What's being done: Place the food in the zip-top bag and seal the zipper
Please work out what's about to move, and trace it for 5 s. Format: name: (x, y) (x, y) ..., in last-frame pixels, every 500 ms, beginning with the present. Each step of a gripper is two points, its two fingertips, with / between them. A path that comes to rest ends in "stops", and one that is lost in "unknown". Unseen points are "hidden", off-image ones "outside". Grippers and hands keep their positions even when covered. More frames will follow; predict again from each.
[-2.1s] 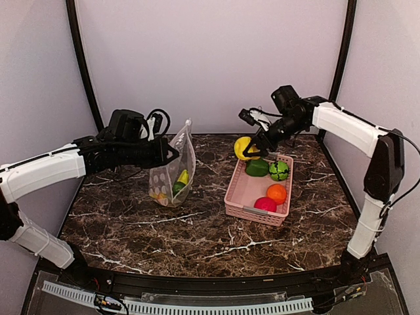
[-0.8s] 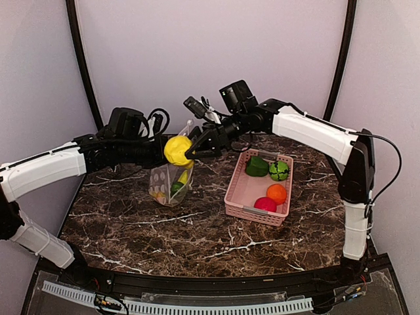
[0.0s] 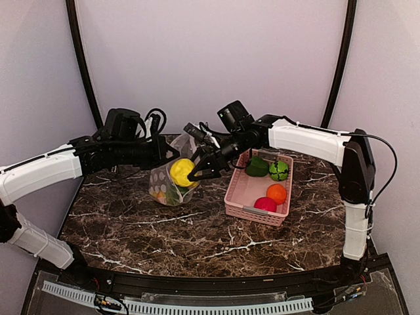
clear zip-top bag: (175, 171) (173, 168) (170, 165) (167, 161) (165, 159) (164, 159) (167, 166) (170, 168) stops
round yellow fruit: (183, 173) (181, 171) (176, 177) (171, 183) (167, 184) (162, 186) (162, 192) (165, 193) (167, 193) stops
green bell pepper: (257, 167) (257, 167) (257, 167) (257, 167) (257, 167) (257, 167) (256, 168) (255, 169) (253, 164) (246, 139) (220, 115)
yellow bananas: (177, 190) (176, 187) (174, 185) (173, 182) (173, 181) (172, 182) (172, 187) stops
robot's left gripper: (178, 154)/(179, 154) (178, 152)/(178, 152) (179, 154)/(179, 154) (163, 142)/(163, 142) (156, 136)/(156, 136) (157, 138)/(157, 138) (164, 153)/(165, 153) (169, 153)/(169, 153) (173, 155)/(173, 155) (177, 155)/(178, 155) (179, 153)/(179, 153)
robot's right gripper: (189, 179)/(186, 172) (185, 164)/(192, 156) (176, 154)/(186, 139) (213, 135)/(223, 121) (252, 155)/(258, 145) (256, 169)/(263, 157) (254, 171)/(261, 156) (250, 176)/(258, 163) (251, 174)/(257, 165) (244, 138)/(250, 130) (222, 114)/(218, 111)

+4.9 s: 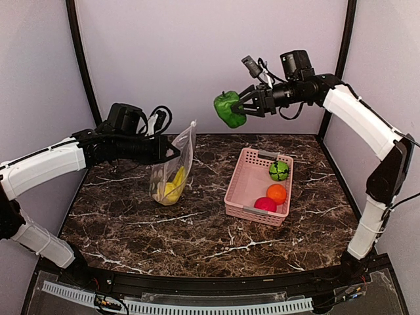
clear zip-top bag: (173, 167) (172, 167) (184, 165) (184, 170) (186, 174) (187, 175) (188, 175) (188, 175) (188, 175) (191, 163) (176, 158)
round yellow fruit: (169, 192) (169, 192) (189, 195) (192, 199) (195, 199) (196, 200) (196, 200) (195, 199) (195, 199) (199, 189) (171, 187)
green bell pepper: (230, 110) (191, 130) (177, 140) (179, 145) (181, 150) (184, 158) (186, 159) (186, 160) (186, 161) (178, 155) (179, 167)
yellow bananas: (175, 186) (174, 186) (198, 192) (199, 195) (199, 196) (200, 198) (200, 198) (200, 198) (200, 198) (210, 183) (183, 187)
robot's left gripper: (179, 153)/(179, 153) (179, 152)/(179, 152) (172, 137)/(173, 137) (166, 147)/(167, 147) (165, 147)/(165, 147) (169, 148)/(170, 147) (171, 147)/(171, 147) (171, 147)/(171, 147) (171, 148)/(171, 148) (165, 143)/(165, 143) (165, 127)/(165, 127)
robot's right gripper: (232, 109)/(231, 104) (196, 128)/(190, 127) (181, 137)/(178, 136) (179, 147)/(183, 143) (182, 156)/(190, 149) (179, 167)/(190, 155) (188, 140)/(198, 129) (192, 146)/(197, 141) (194, 147)/(195, 146) (196, 130)/(197, 130) (192, 135)/(192, 135)

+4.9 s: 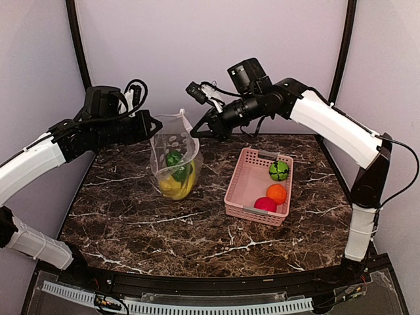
clear zip-top bag: (176, 156) (180, 168) (180, 168) (180, 167) (181, 169) stops
round yellow fruit: (170, 186) (180, 198) (179, 199) (177, 196) (178, 194) stops
green bell pepper: (178, 165) (183, 178) (182, 179) (181, 179) (183, 181) stops
small toy watermelon: (279, 171) (279, 171) (279, 171) (279, 171) (279, 171) (270, 164) (247, 139) (225, 114) (202, 120) (186, 135) (186, 151)
yellow bananas: (182, 185) (190, 202) stops
robot's left gripper: (161, 125)/(161, 125) (169, 137)/(169, 137) (168, 135)/(168, 134) (177, 138)/(177, 138) (177, 142)/(177, 142) (177, 143)/(177, 143) (177, 143)/(177, 143) (177, 141)/(178, 141) (178, 142)/(179, 142) (179, 141)/(179, 141) (177, 138)/(177, 138)
robot's right gripper: (192, 134)/(193, 134) (195, 134)/(200, 127) (254, 124)/(261, 118) (272, 157)/(281, 151) (274, 166)/(286, 158) (272, 174)/(282, 166) (264, 161)/(274, 153) (233, 110)/(233, 103) (196, 125)/(193, 119) (188, 136)/(190, 129) (188, 157)/(195, 145)

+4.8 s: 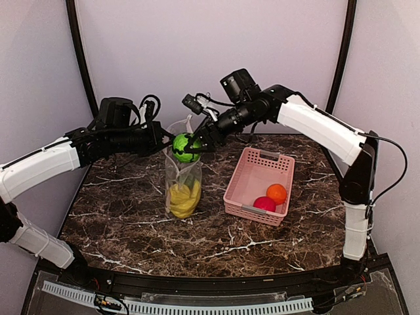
clear zip-top bag: (182, 169) (185, 170) (185, 170) (185, 169) (185, 170) (192, 166) (176, 166) (172, 170) (175, 170) (174, 170) (175, 165)
round yellow fruit: (180, 194) (181, 193) (182, 192) (182, 192) (182, 192) (194, 189) (165, 185) (160, 185) (165, 186) (164, 187) (165, 190)
green bell pepper: (184, 181) (185, 182) (186, 182) (186, 182) (186, 182) (198, 174) (180, 171) (178, 178) stops
small toy watermelon: (186, 148) (185, 156) (184, 161) (183, 162) (182, 162) (189, 166) (178, 175) (183, 182) (187, 184) (187, 183) (184, 177)
yellow bananas: (187, 203) (188, 202) (189, 201) (189, 201) (189, 201) (207, 196) (176, 194) (169, 199) (175, 200) stops
robot's left gripper: (176, 140)/(176, 139) (178, 136)/(179, 136) (178, 136)/(178, 136) (178, 137)/(178, 137) (178, 137)/(178, 137) (175, 136)/(175, 136) (172, 131)/(172, 130) (171, 135)/(172, 135) (172, 138)/(173, 138) (171, 137)/(172, 136) (166, 133)/(166, 133)
robot's right gripper: (186, 150)/(192, 141) (181, 161)/(189, 144) (190, 147)/(200, 130) (205, 144)/(211, 136) (198, 155)/(202, 149) (203, 143)/(203, 143) (199, 147)/(201, 145) (195, 151)/(199, 147) (190, 169)/(194, 163) (182, 161)/(186, 157) (187, 150)/(187, 149)

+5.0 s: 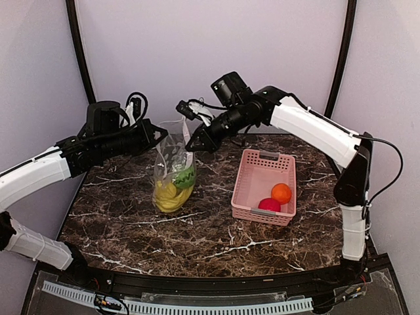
orange fruit: (281, 194) (281, 194) (281, 194) (281, 194) (281, 193) (280, 190) (273, 179) (234, 132) (193, 123) (174, 138) (177, 149)
robot's right gripper: (187, 150)/(187, 149) (193, 149)/(194, 147) (220, 138)/(223, 132) (261, 169)/(267, 158) (276, 184)/(282, 171) (279, 200)/(286, 186) (277, 188)/(284, 176) (242, 142)/(247, 128) (198, 129)/(199, 115) (175, 142)/(179, 128) (181, 158)/(186, 144)

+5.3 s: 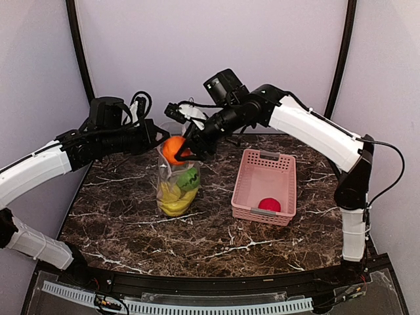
clear zip-top bag: (178, 169) (176, 170) (177, 169) (177, 169) (177, 169) (176, 167) (174, 164) (171, 165) (165, 168) stops
round yellow fruit: (169, 192) (169, 191) (169, 192) (169, 192) (169, 192) (169, 191) (167, 191) (164, 190) (156, 186) stops
green bell pepper: (182, 182) (182, 182) (182, 182) (182, 182) (182, 182) (181, 181) (180, 179) (178, 178) (173, 177) stops
small toy watermelon: (188, 179) (188, 179) (187, 179) (188, 179) (188, 179) (186, 178) (184, 176) (183, 176) (176, 180) stops
orange fruit: (176, 150) (170, 159) (173, 160) (174, 163) (174, 163) (172, 163) (171, 171) (173, 189) (162, 192) stops
yellow bananas: (179, 203) (179, 202) (178, 202) (178, 202) (178, 202) (178, 202) (177, 203) (172, 204) (161, 201) stops
robot's left gripper: (169, 135)/(169, 135) (168, 137)/(168, 136) (167, 137)/(168, 136) (167, 137)/(167, 136) (167, 137)/(167, 137) (166, 137)/(167, 136) (160, 136)/(160, 136) (159, 129)/(159, 129) (161, 134)/(162, 134) stops
robot's right gripper: (177, 159)/(182, 144) (170, 167)/(177, 146) (175, 158)/(184, 131) (197, 153)/(206, 140) (188, 156)/(194, 149) (190, 153)/(190, 153) (195, 131)/(196, 131) (195, 133)/(198, 131) (214, 138)/(219, 130) (255, 174)/(261, 162) (265, 193)/(272, 179)

